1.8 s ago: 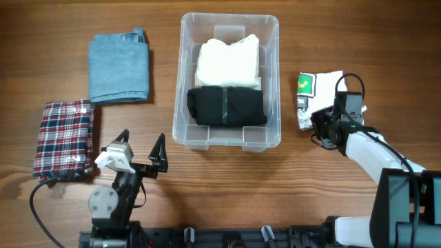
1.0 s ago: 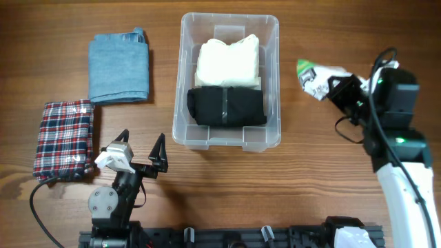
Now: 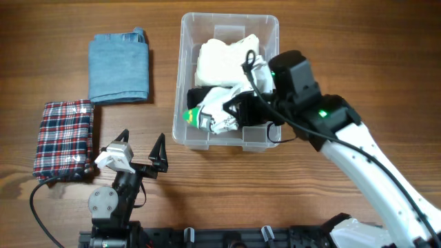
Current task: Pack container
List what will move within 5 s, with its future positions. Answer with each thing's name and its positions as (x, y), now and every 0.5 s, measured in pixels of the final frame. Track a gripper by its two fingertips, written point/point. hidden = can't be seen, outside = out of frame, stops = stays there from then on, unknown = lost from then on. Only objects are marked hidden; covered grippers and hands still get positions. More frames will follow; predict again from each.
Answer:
white shirt with green print: (226, 107) (222, 127) (226, 129) (226, 129) (226, 129) (226, 128) (227, 126) (229, 126) (230, 127) (231, 129) (231, 131)
robot's right gripper: (225, 109)/(226, 108) (220, 133)/(235, 128) (240, 128)/(263, 125) (237, 125)/(248, 122) (219, 136)/(222, 135) (225, 141)/(227, 140) (229, 134)/(232, 134) (231, 132)/(232, 131) (220, 112)/(225, 111) (218, 126)/(223, 125) (216, 137)/(219, 136)

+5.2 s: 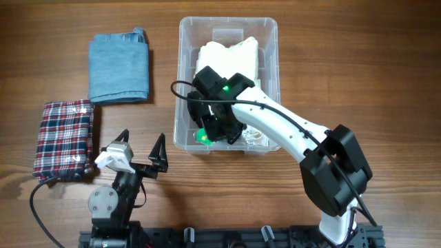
robot's left gripper: (128, 130)/(162, 134) (129, 130)/(162, 134) (129, 130)/(162, 134) (129, 130)/(162, 134) (129, 130)/(162, 134) (129, 130)/(162, 134) (129, 130)/(162, 134) (129, 130)/(162, 134) (129, 130)/(162, 134) (142, 131)/(172, 138) (152, 136)/(179, 146)
robot's right gripper: (216, 137)/(218, 136) (228, 131)/(236, 129) (238, 138)/(247, 135) (242, 135)/(250, 133) (224, 94)/(255, 90) (319, 63)/(359, 76) (366, 65)/(404, 86) (356, 68)/(392, 88) (360, 49)/(394, 70) stops

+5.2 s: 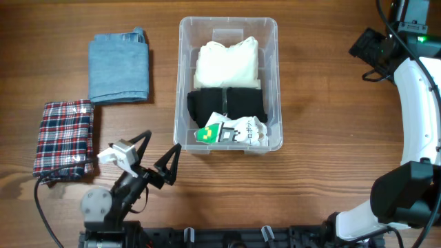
robot's left gripper: (151, 130)/(178, 142) (150, 136)/(177, 149) (80, 150)/(115, 129) (49, 165)/(83, 134) (38, 155)/(72, 122) (24, 155)/(51, 119) (37, 158)/(58, 124) (40, 159)/(53, 127) (40, 162)/(53, 130) (32, 167)/(47, 133) (23, 164)/(38, 130)

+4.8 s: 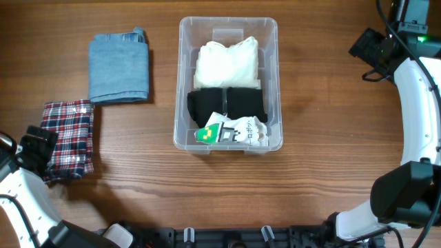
folded red plaid cloth: (65, 140) (65, 140) (66, 140) (73, 138) (82, 135) (85, 133) (85, 133) (87, 133) (90, 133) (93, 133) (98, 134)
robot's left gripper: (31, 168)/(46, 134) (8, 155)/(24, 121) (19, 156)/(38, 126) (36, 159)/(55, 131) (57, 154)/(71, 127) (49, 143)/(65, 117) (51, 142)/(67, 118) (63, 139)/(78, 118) (71, 142)/(84, 121) (75, 143)/(86, 124) (84, 146)/(92, 128)

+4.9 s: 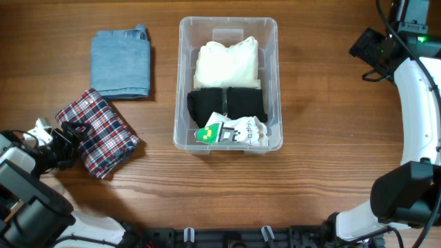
folded red plaid cloth: (98, 134) (101, 134) (103, 134) (105, 132) (97, 119) (113, 88) (180, 59) (215, 38) (221, 31) (225, 32) (227, 53)
robot's left gripper: (83, 146)/(91, 127) (86, 147)/(94, 130) (94, 146)/(97, 137) (97, 140)/(98, 138) (87, 128)/(88, 127) (94, 83)/(95, 82) (178, 65)/(179, 64) (209, 50)/(209, 48) (216, 44)/(216, 41) (220, 44)/(220, 39) (226, 49)/(225, 22)

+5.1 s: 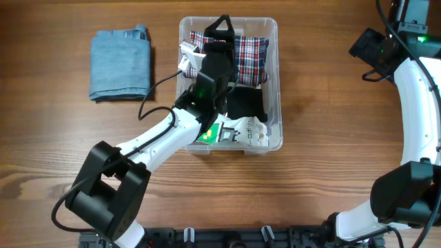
robot's left gripper: (229, 43)/(227, 16) (230, 47)/(247, 29) (249, 32)/(249, 32) (238, 55)/(238, 55) (237, 60)/(237, 60) (234, 67)/(234, 67) (237, 52)/(239, 52) (137, 29)/(179, 22) (83, 45)/(110, 38) (101, 52)/(101, 52) (98, 61)/(98, 61)

